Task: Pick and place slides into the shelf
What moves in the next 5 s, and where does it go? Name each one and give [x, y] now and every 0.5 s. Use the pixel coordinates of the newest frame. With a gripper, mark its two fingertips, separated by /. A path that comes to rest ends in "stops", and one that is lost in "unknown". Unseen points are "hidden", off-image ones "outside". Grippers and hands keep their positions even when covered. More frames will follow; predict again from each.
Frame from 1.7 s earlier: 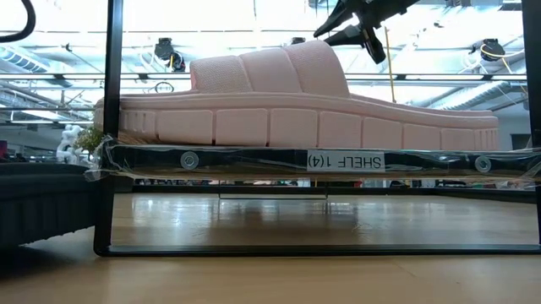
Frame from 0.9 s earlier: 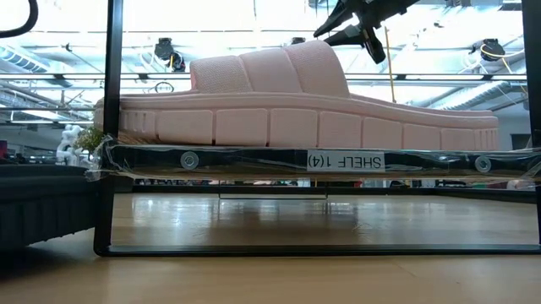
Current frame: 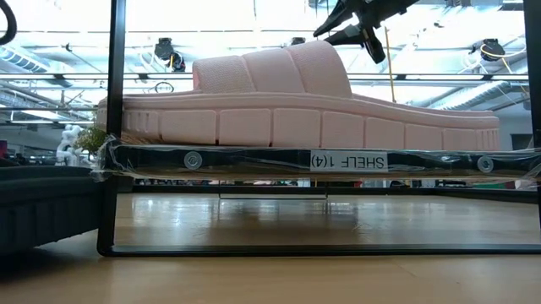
black slide sandal: [46, 208] [38, 224] [23, 212] [31, 118] [116, 38] [196, 21] [243, 25] [267, 45] [251, 57] [241, 64] hidden
robot's left gripper: outside outside outside outside outside outside outside [281, 29]/[281, 29] [270, 64]/[270, 64] [254, 86]/[254, 86] [266, 105]/[266, 105]
robot's right gripper: [313, 38]/[317, 46] [313, 38]/[317, 45] [314, 38]/[317, 46] [315, 46]/[319, 54] [312, 47]/[316, 55] [309, 35]/[312, 43] [321, 12]/[324, 20] outside outside stops

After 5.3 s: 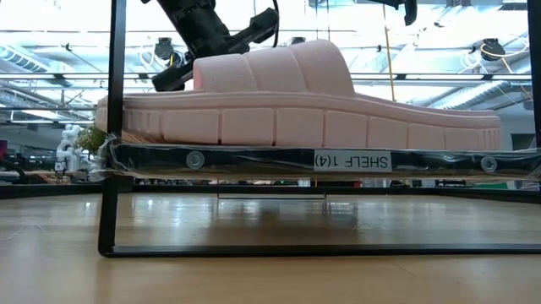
robot's left gripper: [252, 107]/[252, 107] [236, 120]/[236, 120] [241, 121]/[241, 121] [239, 133]/[241, 132] [233, 136]/[236, 135] [228, 138]/[240, 133] [222, 116]/[243, 104] [194, 13]/outside [138, 2]/outside [108, 25]/outside [97, 35]/[84, 5]
robot's right gripper: outside outside outside outside outside outside outside outside outside outside outside/[381, 7]

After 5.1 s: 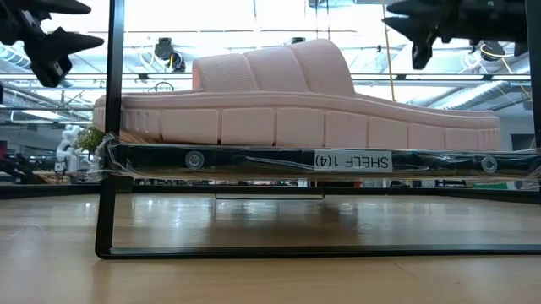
robot's left gripper: [101, 38]/[88, 10] [122, 80]/[116, 61] [128, 91]/[123, 72] [131, 100]/[128, 83] [129, 74]/[123, 55] [133, 80]/[129, 62] [133, 75]/[129, 59] [130, 78]/[126, 62] [129, 77]/[126, 62] [126, 76]/[117, 60] [126, 87]/[118, 70]
robot's right gripper: [385, 9]/[381, 18] [386, 40]/[383, 47] [388, 53]/[386, 61] [400, 52]/[397, 60] [428, 12]/[421, 21] [419, 29]/[413, 38] [425, 13]/[419, 22] [424, 28]/[419, 36] [418, 47]/[414, 55] [422, 51]/[416, 58] [413, 70]/[410, 75]

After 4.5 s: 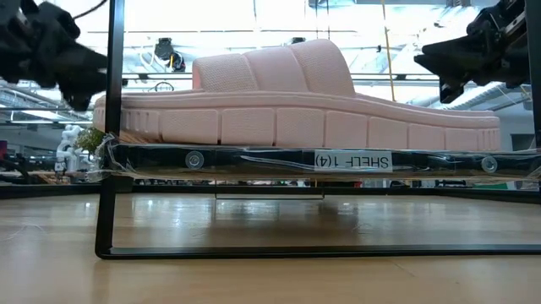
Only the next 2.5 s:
robot's left gripper: [126, 76]/[117, 60] [126, 87]/[118, 70] stops
robot's right gripper: [422, 51]/[416, 58] [413, 70]/[410, 75] [410, 74]/[408, 80] stops

